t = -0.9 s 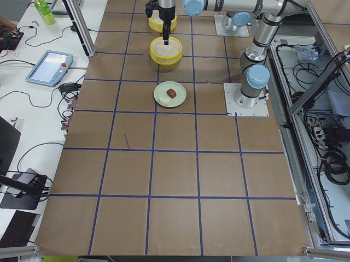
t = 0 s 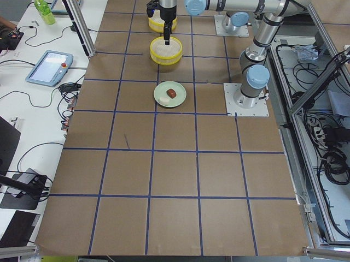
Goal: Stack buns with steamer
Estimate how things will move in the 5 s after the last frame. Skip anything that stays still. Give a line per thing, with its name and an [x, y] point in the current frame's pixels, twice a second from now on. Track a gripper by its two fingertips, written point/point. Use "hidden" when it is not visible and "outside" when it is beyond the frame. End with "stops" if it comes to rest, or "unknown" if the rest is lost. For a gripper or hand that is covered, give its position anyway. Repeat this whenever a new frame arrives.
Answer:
white bun: [164, 100] [164, 100] [164, 100] [164, 100] [164, 100] [164, 100] [163, 76] [161, 51] [162, 48] [164, 48] [165, 52]
yellow steamer tier: [162, 20] [162, 20] [162, 20] [162, 20] [162, 20] [162, 20] [162, 15] [162, 12] [160, 16] [159, 20] [159, 25]
robot's left gripper: [168, 46]/[170, 35] [166, 64]/[169, 53] [161, 93]/[164, 82] [161, 103]/[164, 91] [163, 104]/[166, 93] [164, 102]/[165, 96] [159, 83]/[159, 83] [162, 48]/[162, 48] [164, 45]/[163, 41] [164, 47]/[162, 37] [161, 50]/[161, 39]
robot's right gripper: outside outside outside [165, 8]/[165, 3] [164, 12]/[165, 8] [164, 11]/[164, 11] [164, 8]/[164, 8] [165, 3]/[165, 3] [163, 7]/[163, 6] [162, 14]/[162, 14] [163, 16]/[163, 16]

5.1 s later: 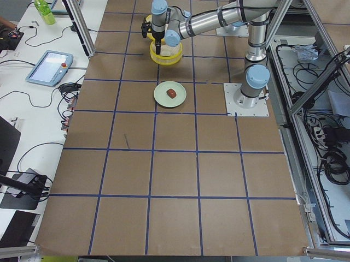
brown bun: [171, 93] [171, 93] [171, 93] [171, 93] [168, 79] [164, 62] [162, 53] [159, 49] [157, 44] stops
yellow steamer tier: [159, 26] [161, 33] [163, 38] [165, 41] stops
robot's left gripper: [158, 54]/[158, 43] [158, 83]/[160, 71] [166, 97]/[168, 86] [170, 97]/[171, 90] [166, 91]/[166, 89] [162, 68]/[162, 67] [162, 41]/[162, 40] [161, 34]/[160, 31] [162, 37]/[159, 26] [154, 42]/[155, 30] [160, 46]/[162, 35]
robot's right gripper: [163, 17]/[163, 17] [164, 25]/[164, 24] [165, 30]/[165, 29] [167, 32]/[167, 32] [168, 33]/[168, 32] [165, 30]/[166, 24] [165, 2]/outside outside outside stops

